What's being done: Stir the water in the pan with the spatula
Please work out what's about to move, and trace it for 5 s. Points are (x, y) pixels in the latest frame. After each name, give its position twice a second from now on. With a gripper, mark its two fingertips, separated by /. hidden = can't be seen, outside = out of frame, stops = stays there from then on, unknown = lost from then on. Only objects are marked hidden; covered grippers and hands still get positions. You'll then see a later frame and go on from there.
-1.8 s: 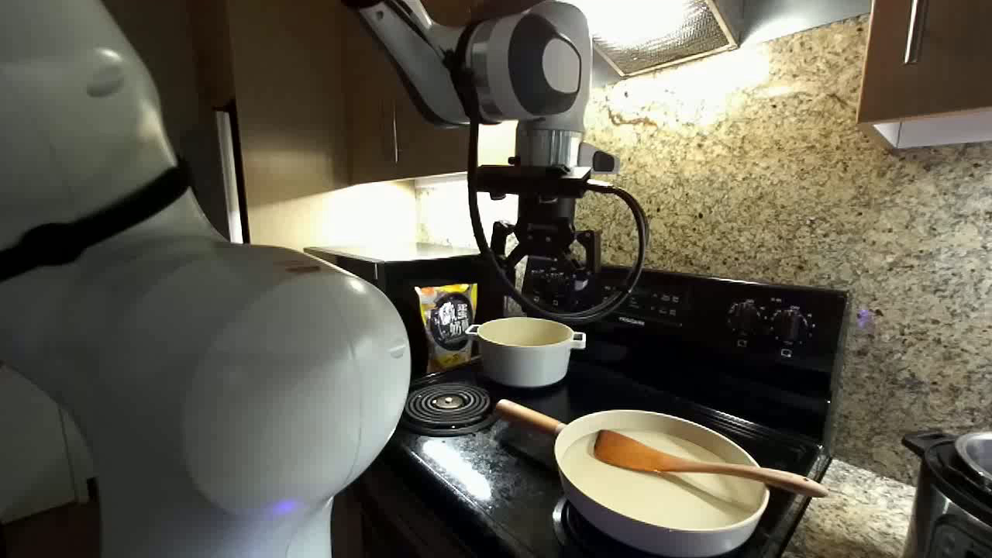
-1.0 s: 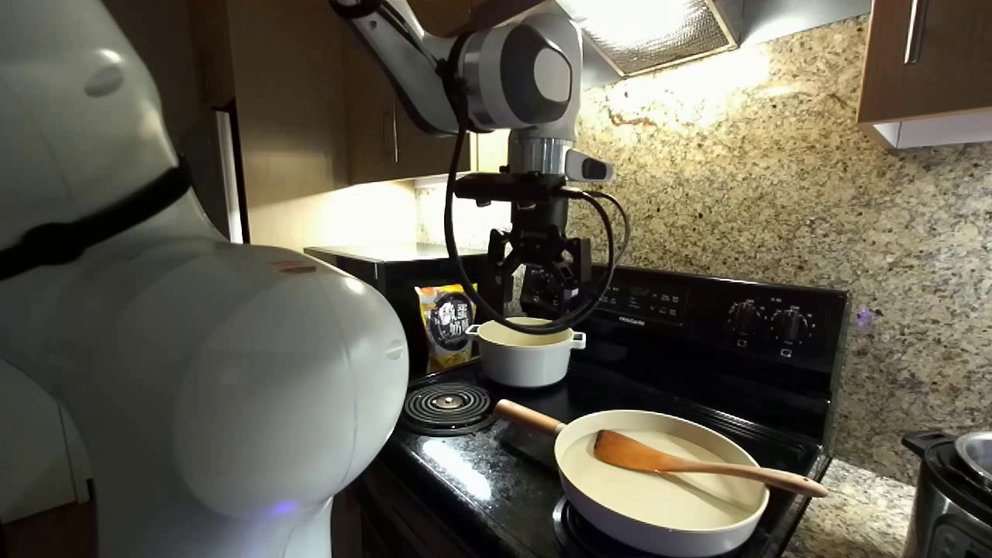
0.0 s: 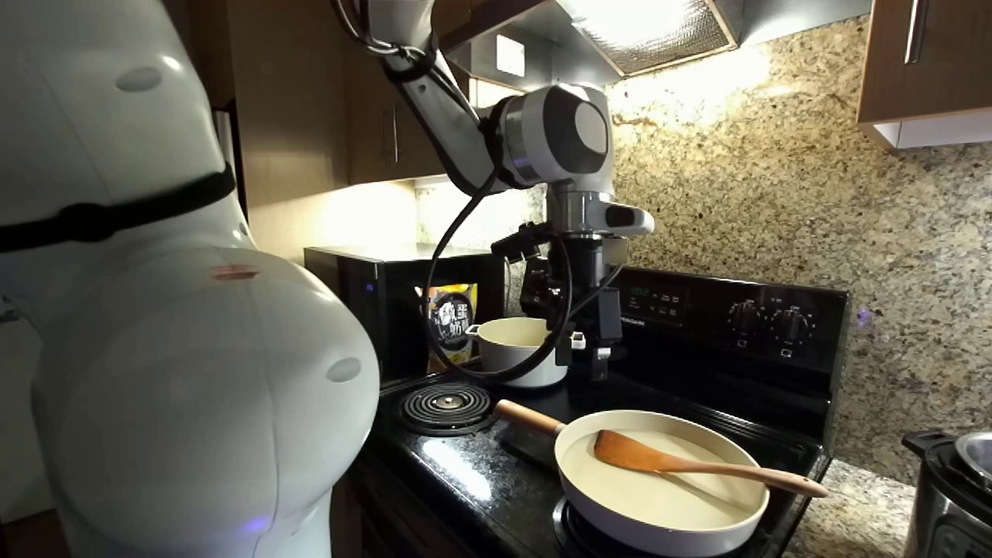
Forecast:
gripper: (598, 379)/(567, 367) (638, 386)/(607, 370) (661, 364)/(626, 349) (661, 364)/(626, 349) (648, 363)/(624, 349) (639, 375)/(633, 363) (667, 405)/(667, 392) (722, 424)/(714, 407) (774, 418)/(752, 397) (772, 418)/(751, 396) (755, 413)/(738, 393)

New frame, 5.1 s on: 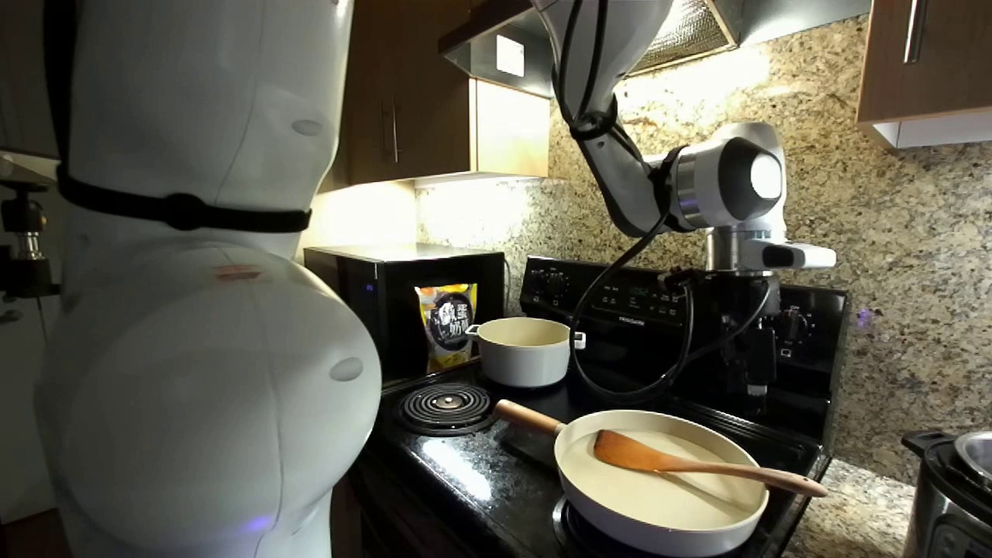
gripper: (755, 414)/(738, 394) (762, 430)/(748, 409) (768, 450)/(758, 428) (794, 469)/(780, 444) (817, 496)/(803, 469) (821, 504)/(807, 475) (809, 500)/(797, 471) (800, 507)/(790, 478) (803, 509)/(793, 480) (810, 510)/(800, 481) (808, 511)/(802, 492)

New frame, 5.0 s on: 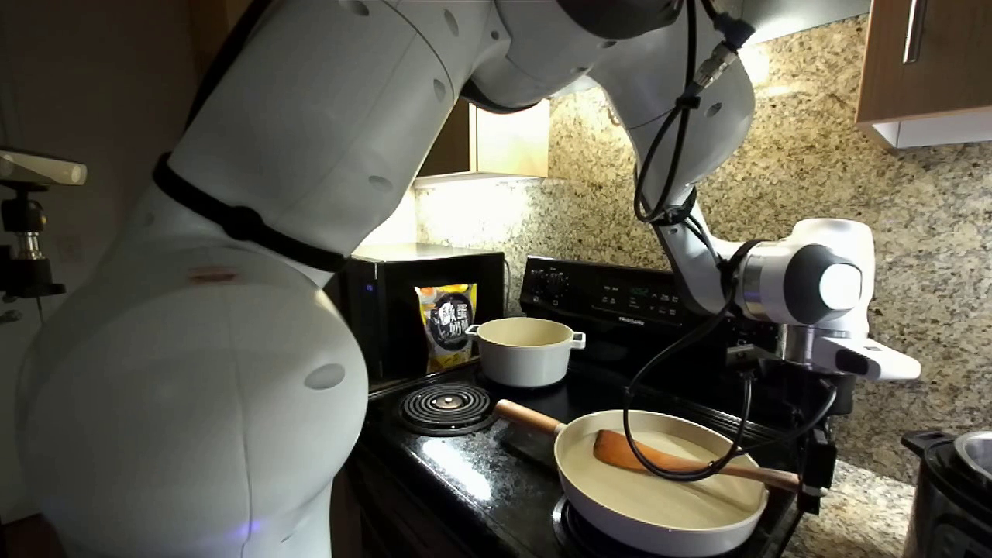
gripper: (808, 511)/(802, 492) (815, 508)/(813, 501) (825, 506)/(824, 503) (824, 504)/(823, 501) (824, 504)/(822, 501) (823, 507)/(816, 489) (820, 501)/(807, 472) (812, 495)/(800, 466) (809, 501)/(798, 473) (807, 504)/(802, 490) (809, 503)/(805, 494)

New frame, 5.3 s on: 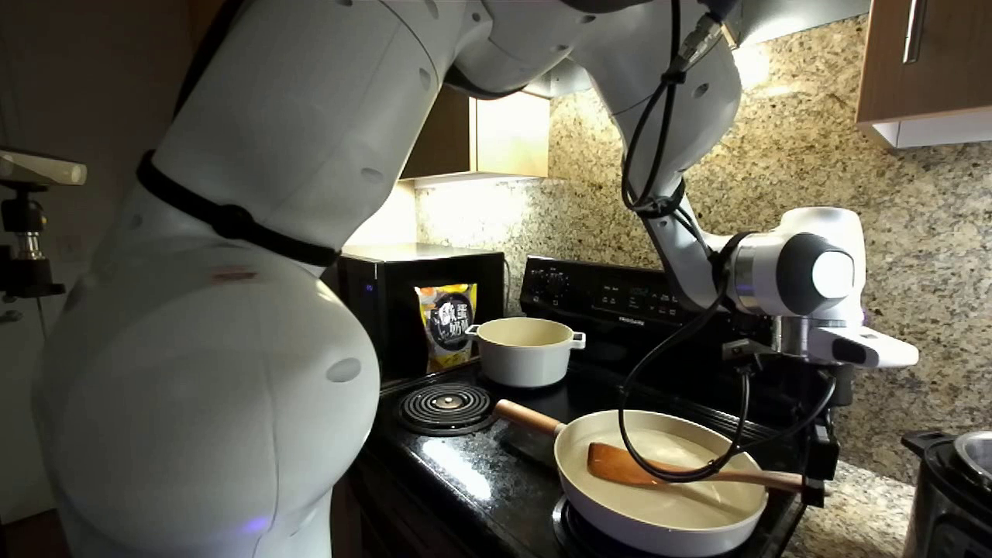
wooden spatula: (696, 474) (710, 478) (723, 482) (739, 486) (760, 474) (777, 459) (765, 440) (736, 433) (710, 439) (696, 453) (713, 471)
gripper: (813, 505)/(809, 495) (831, 503)/(827, 494) (854, 497)/(852, 490) (879, 501)/(877, 495) (926, 486)/(923, 480) (925, 442)/(921, 438) (886, 397)/(880, 395) (845, 392)/(840, 390) (821, 407)/(816, 406) (809, 438)/(805, 436) (844, 468)/(840, 465)

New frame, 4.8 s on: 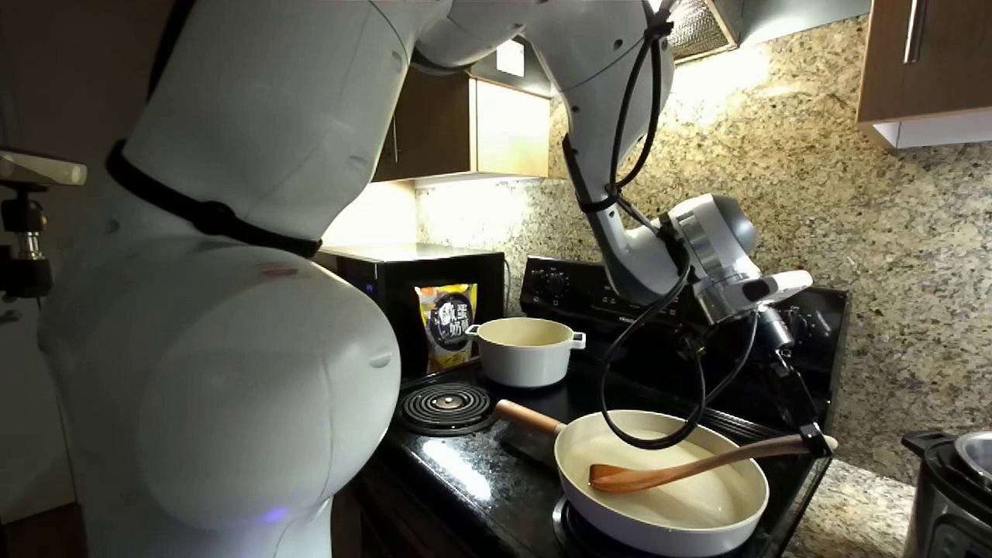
wooden spatula: (699, 463) (734, 483) (769, 488) (798, 477) (804, 459) (777, 443) (746, 430) (720, 429) (700, 441) (691, 460) (701, 480)
gripper: (825, 456)/(822, 454) (876, 483)/(872, 480) (921, 489)/(916, 485) (947, 461)/(943, 457) (946, 426)/(941, 423) (902, 404)/(898, 402) (854, 386)/(850, 384) (828, 389)/(824, 388) (814, 420)/(811, 419) (809, 458)/(807, 455) (838, 500)/(836, 495)

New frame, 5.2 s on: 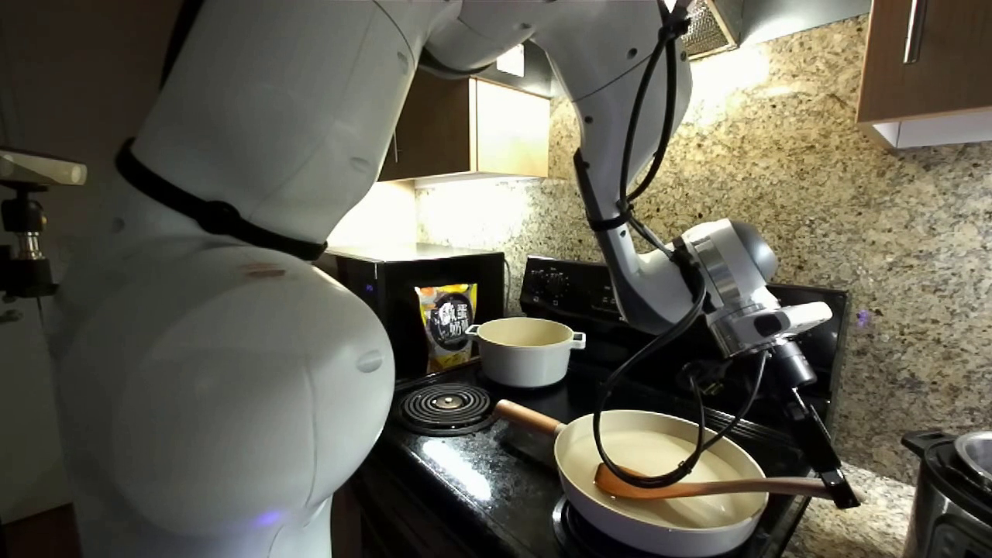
wooden spatula: (707, 488) (732, 495) (770, 498) (790, 484) (778, 461) (767, 439) (741, 428) (726, 425) (710, 438) (694, 450) (687, 479)
gripper: (852, 506)/(849, 501) (880, 516)/(878, 511) (927, 521)/(924, 515) (948, 485)/(945, 480) (937, 439)/(935, 435) (889, 402)/(887, 399) (851, 389)/(849, 388) (833, 384)/(830, 383) (827, 391)/(823, 390) (810, 440)/(807, 438) (809, 500)/(808, 495)

